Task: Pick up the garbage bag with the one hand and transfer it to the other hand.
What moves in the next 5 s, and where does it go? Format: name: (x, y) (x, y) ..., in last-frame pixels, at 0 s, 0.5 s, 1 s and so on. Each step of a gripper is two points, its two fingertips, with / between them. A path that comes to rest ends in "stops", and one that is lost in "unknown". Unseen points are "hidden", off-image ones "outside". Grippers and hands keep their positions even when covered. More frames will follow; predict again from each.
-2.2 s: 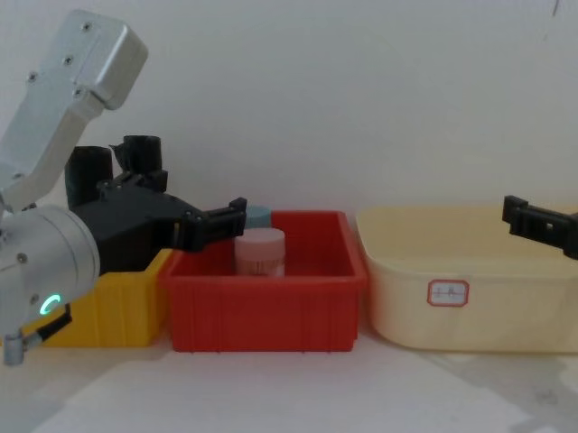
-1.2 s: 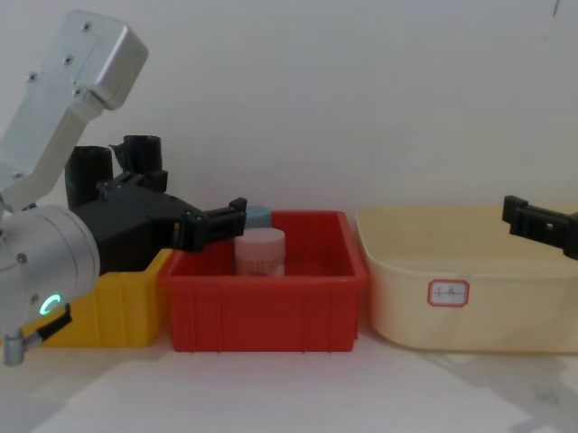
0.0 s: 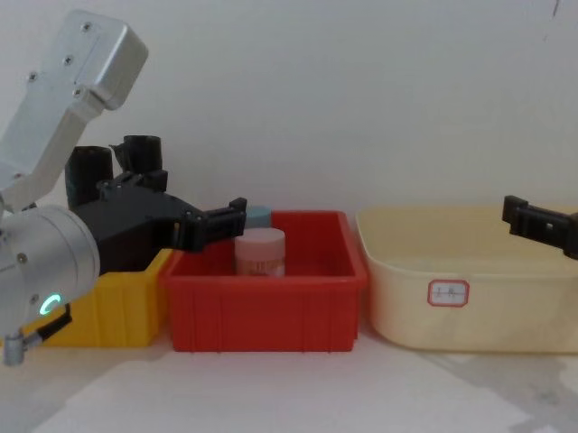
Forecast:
right gripper: (508, 211)/(576, 199) (508, 211)/(576, 199) (507, 210)/(576, 199) (500, 202)/(576, 190) (477, 174)/(553, 162) (438, 151)/(508, 137) (390, 141)/(455, 124) (346, 132)/(409, 115) (315, 141)/(374, 121) (288, 156)/(343, 134) (257, 174)/(308, 151)

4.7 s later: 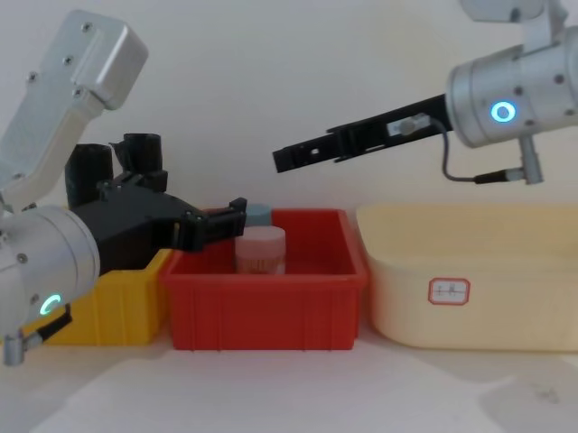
pink-lidded toothpick jar: (260, 268) (260, 268) (260, 268) (260, 268) (260, 268) (260, 268) (260, 268) (262, 267) (265, 256) (290, 212) (370, 172)
right gripper: (277, 161)/(331, 139) (244, 182)/(293, 160) (224, 207)/(270, 184) (225, 222)/(271, 199) (227, 233)/(270, 210) (229, 240)/(269, 218) (232, 248)/(268, 226) (237, 247)/(263, 231) (241, 234)/(265, 219) (266, 186)/(292, 173) (345, 149)/(373, 138)

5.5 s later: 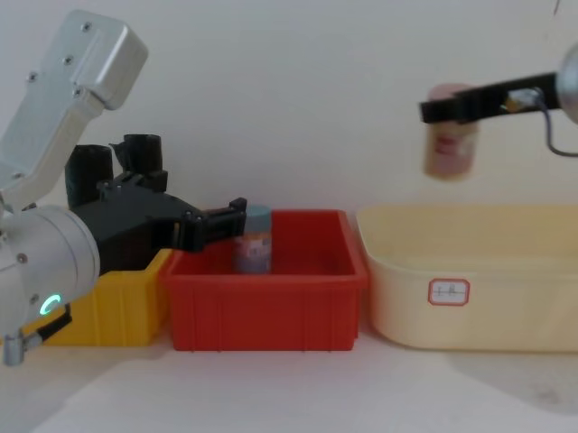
pink-lidded toothpick jar: (451, 132) (486, 201) (512, 247) (525, 257) (533, 262) stops
left gripper: (242, 216)/(163, 182) (242, 216)/(163, 182) (235, 191)/(155, 161) (218, 130)/(135, 106) (187, 98)/(105, 77) (136, 107)/(59, 86) (84, 116)/(13, 94) (81, 196)/(15, 176) (100, 220)/(39, 206) (124, 223)/(65, 211) (119, 226)/(61, 214)
right gripper: (424, 113)/(454, 103) (457, 162)/(494, 151) (474, 195)/(516, 183) (468, 202)/(513, 190) (464, 206)/(511, 194) stops

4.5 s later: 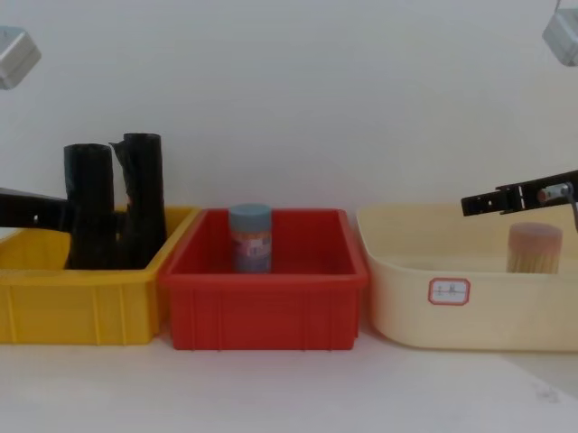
black garbage bag roll: (92, 224) (92, 224) (92, 224) (82, 223) (64, 223) (63, 224) (63, 223) (63, 221) (59, 193) (72, 138) (114, 97)
left gripper: (124, 223)/(65, 211) (119, 226)/(61, 214) (124, 237)/(70, 218) (115, 246)/(70, 230) (102, 246)/(65, 234) (97, 246)/(67, 235) (95, 246)/(68, 236) (94, 243)/(67, 233) (91, 216)/(65, 206) (106, 160)/(79, 153) (149, 117)/(123, 113)
right gripper: (464, 207)/(511, 195) (464, 207)/(511, 195) (464, 207)/(511, 195) (464, 207)/(511, 195) (464, 207)/(511, 195) (464, 207)/(511, 195) (464, 207)/(511, 195) (464, 207)/(511, 195) (464, 207)/(511, 195) (460, 190)/(507, 179) (448, 147)/(497, 140)

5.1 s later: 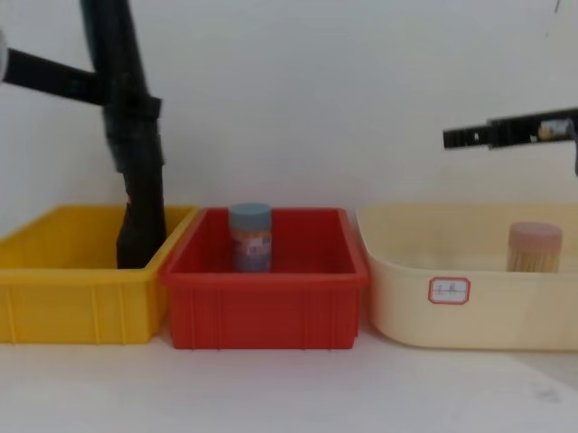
black garbage bag roll: (122, 88) (204, 76) (265, 68) (303, 68) (325, 80) (340, 82) (347, 87) (350, 93) (348, 100) (346, 106) (352, 102)
left gripper: (158, 108)/(132, 105) (238, 96)/(214, 94) (296, 92)/(275, 90) (333, 94)/(313, 92) (356, 107)/(337, 104) (369, 110)/(351, 107) (376, 116)/(358, 113) (379, 124)/(361, 120) (376, 130)/(358, 127) (374, 137)/(355, 133) (380, 132)/(362, 128)
right gripper: (446, 139)/(495, 132) (416, 77)/(471, 75) (400, 46)/(459, 48) (388, 32)/(452, 37) (378, 20)/(445, 28) (363, 15)/(432, 24) (347, 16)/(417, 24) (334, 22)/(403, 28) (324, 33)/(391, 37) (314, 44)/(379, 47) (305, 48)/(366, 50)

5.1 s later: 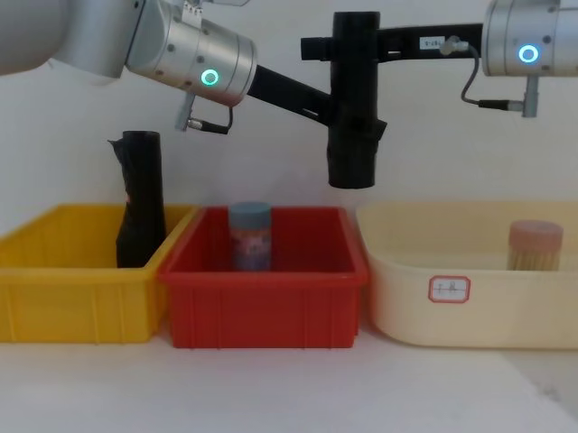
black garbage bag roll: (354, 100) (361, 96) (363, 95) stops
left gripper: (382, 130)/(364, 126) (391, 125)/(373, 122) (394, 124)/(376, 120) stops
right gripper: (303, 49)/(363, 51) (303, 48)/(355, 50) (305, 47)/(348, 49) (307, 46)/(344, 48) (308, 45)/(341, 47) (310, 44)/(339, 47) (310, 44)/(339, 47) (310, 44)/(339, 47) (310, 44)/(339, 47) (314, 42)/(343, 45) (320, 41)/(349, 43)

